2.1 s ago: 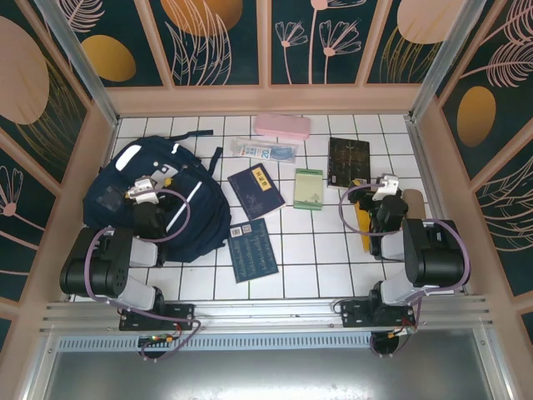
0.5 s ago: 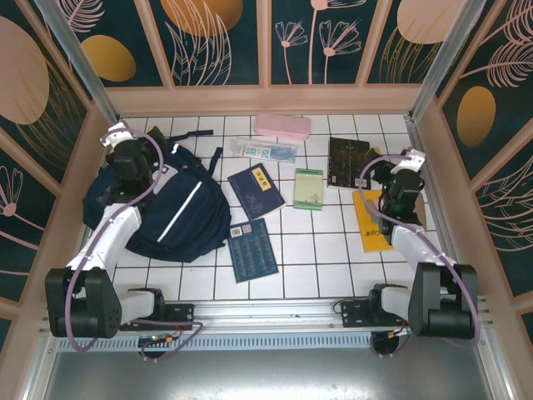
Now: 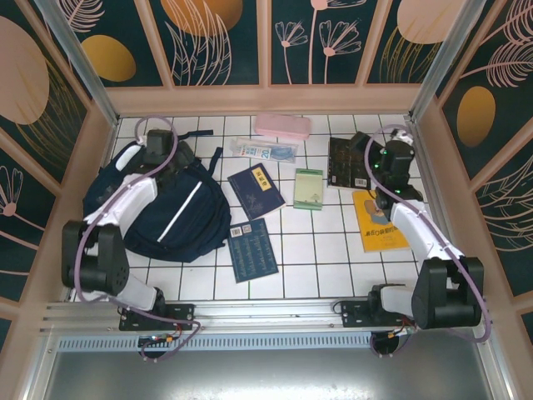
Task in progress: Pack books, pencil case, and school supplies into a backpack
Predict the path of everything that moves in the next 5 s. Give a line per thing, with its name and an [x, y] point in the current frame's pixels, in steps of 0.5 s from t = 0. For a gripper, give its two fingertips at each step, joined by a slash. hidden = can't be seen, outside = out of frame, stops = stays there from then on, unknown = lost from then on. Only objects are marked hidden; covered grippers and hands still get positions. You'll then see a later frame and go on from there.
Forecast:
navy backpack with white stripes: [158, 198] [158, 198] [159, 197] [172, 194] [172, 194] [171, 194] [171, 191] [173, 187] stops
robot's left gripper: [169, 163]/[187, 150] [181, 168]/[197, 158] [187, 165]/[193, 163] [201, 165]/[211, 161] [160, 179]/[172, 172] [143, 212]/[154, 205] [148, 193]/[157, 187] [152, 173]/[162, 167] [163, 178]/[177, 170] [199, 192]/[211, 189] [205, 200]/[219, 198]
robot's right gripper: [377, 139]/[402, 156] [339, 152]/[368, 162] [317, 158]/[347, 163] [265, 164]/[291, 161] [238, 172]/[256, 167] [233, 178]/[234, 178] [232, 179]/[232, 179] [206, 202]/[211, 200] [226, 190]/[239, 185] [259, 173]/[274, 171] [253, 165]/[268, 165]

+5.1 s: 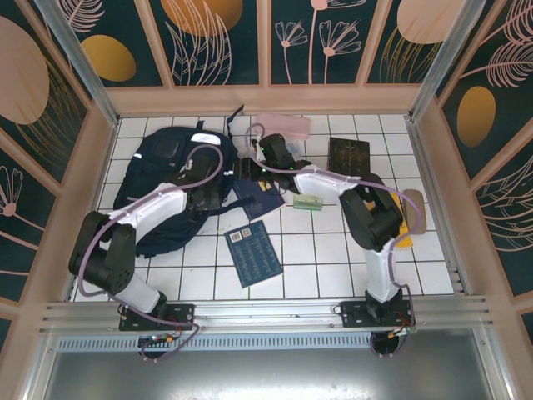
navy backpack with white stripes: [173, 186] [173, 184] [177, 174] [178, 167] [178, 161] stops
robot's left gripper: [203, 203]/[217, 201] [197, 228]/[208, 224] [191, 230]/[197, 227] [179, 216]/[187, 213] [172, 210]/[180, 208] [171, 201]/[180, 200] [202, 196]/[210, 194] [206, 196]/[214, 195] [207, 198]/[215, 197] [212, 198]/[213, 198] [205, 196]/[206, 196]
robot's right gripper: [248, 163]/[263, 162] [240, 161]/[249, 161] [248, 159]/[248, 159] [251, 160]/[251, 160] [249, 164]/[249, 164] stops

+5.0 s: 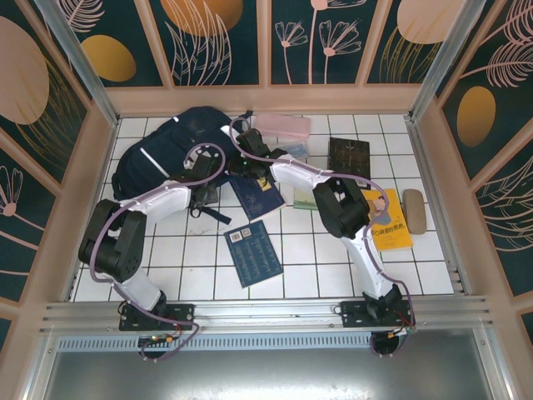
navy backpack with white stripes: [177, 157] [188, 159] [199, 161] [207, 163] [208, 163] [213, 163] [223, 161] [232, 161] [236, 162] stops
clear plastic stationery pouch: [276, 152] [278, 151] [281, 150] [286, 149] [287, 149] [289, 148] [290, 146] stops
robot's left gripper: [205, 196]/[205, 196] [177, 216]/[177, 216] [184, 216]/[185, 216] [204, 217]/[205, 217] [213, 219]/[213, 219] [199, 214]/[199, 214] [186, 206]/[186, 206] [224, 209]/[224, 209] [240, 212]/[240, 212] [247, 215]/[248, 215] [246, 216]/[246, 216]
robot's right gripper: [245, 162]/[246, 162] [253, 160]/[254, 161] [266, 147]/[271, 148] [258, 161]/[276, 164] [243, 181]/[251, 183] [252, 176]/[252, 176] [276, 154]/[277, 154] [303, 139]/[317, 143] [272, 177]/[287, 180] [269, 185]/[283, 189] [274, 190]/[274, 190]

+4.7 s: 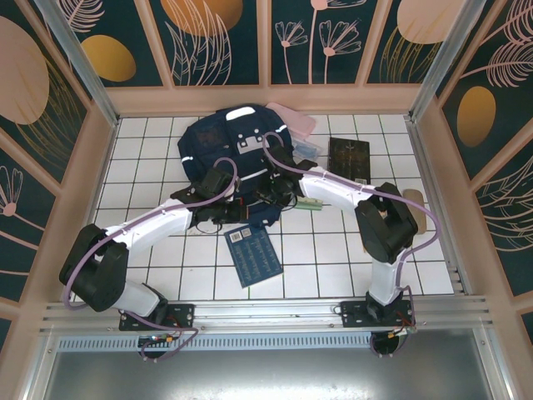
navy backpack with white stripes: [237, 163] [237, 163] [237, 163] [237, 163] [238, 163] [242, 160] [236, 158] [236, 157] [226, 160] [193, 164] [178, 170]
robot's left gripper: [247, 216]/[248, 216] [244, 216]/[245, 216] [246, 217]/[247, 217] [245, 218]/[246, 218] [209, 211]/[209, 211] [196, 191]/[196, 191] [196, 185]/[196, 185] [187, 192]/[187, 192] [187, 190]/[187, 190] [150, 195]/[151, 195] [145, 214]/[153, 210]
robot's right gripper: [272, 189]/[278, 191] [277, 190]/[278, 190] [281, 187]/[295, 193] [282, 194]/[282, 194] [290, 189]/[290, 189] [287, 185]/[287, 185] [286, 182]/[286, 182] [291, 172]/[291, 173] [293, 178]/[294, 178] [264, 166]/[264, 166] [249, 166]/[259, 166]

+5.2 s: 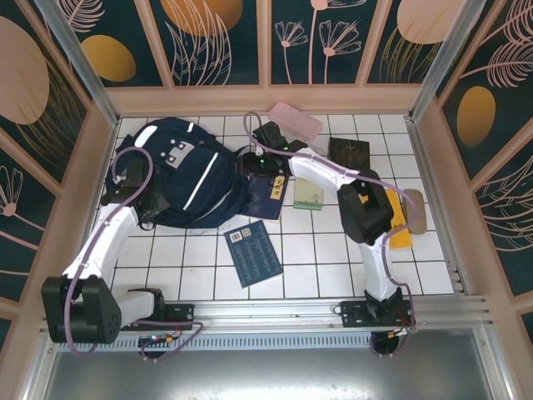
teal-blue book with barcode: [254, 253] [254, 253] [254, 253] [251, 254] [252, 249] [251, 243] [260, 218] [272, 190] [278, 177] [280, 173] [282, 174]
robot's left gripper: [146, 212]/[163, 201] [192, 223]/[208, 210] [223, 255]/[237, 245] [230, 264]/[241, 255] [232, 258]/[238, 252] [243, 252]/[246, 249] [252, 229]/[253, 228] [266, 191]/[267, 190] [270, 180]/[271, 179] [271, 176]/[272, 175] [242, 163]/[252, 159]
robot's right gripper: [253, 165]/[270, 164] [281, 190]/[298, 189] [281, 234]/[291, 232] [276, 243]/[284, 242] [276, 242]/[282, 242] [273, 243]/[280, 242] [272, 212]/[297, 213] [294, 173]/[308, 180] [293, 169]/[303, 179] [301, 164]/[301, 164] [303, 166]/[304, 167]

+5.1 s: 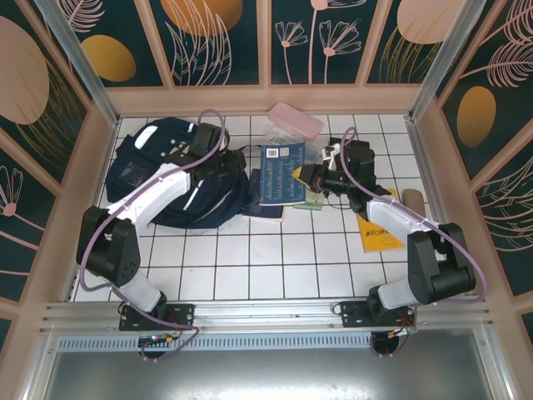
navy backpack with white stripes: [177, 173] [177, 173] [176, 173] [189, 171] [197, 170] [199, 168] [197, 168] [181, 172] [175, 173] [172, 174] [169, 175]
teal-blue book with barcode: [282, 174] [277, 174] [272, 176] [249, 174] [235, 173] hidden hidden hidden hidden hidden hidden
navy notebook with yellow label: [266, 194] [266, 194] [266, 194] [268, 196] [269, 197] [269, 197] [269, 197] [269, 197] [271, 200] [274, 204] [277, 207]
robot's left gripper: [234, 165]/[245, 162] [211, 184]/[227, 186] [218, 183]/[218, 183] [215, 150]/[216, 150] [212, 140]/[212, 140] [214, 139]/[215, 139] [207, 136]/[207, 136] [186, 142]/[187, 142] [188, 155]/[191, 154] [203, 169]/[214, 165] [252, 196]/[263, 191]
robot's right gripper: [303, 167]/[304, 168] [298, 167]/[299, 168] [292, 169]/[293, 169] [280, 167]/[281, 168] [236, 158]/[237, 159] [205, 156]/[206, 157] [200, 156]/[213, 164] [224, 157]/[239, 163] [275, 181]/[286, 184] [285, 200]/[290, 200] [296, 206]/[304, 207]

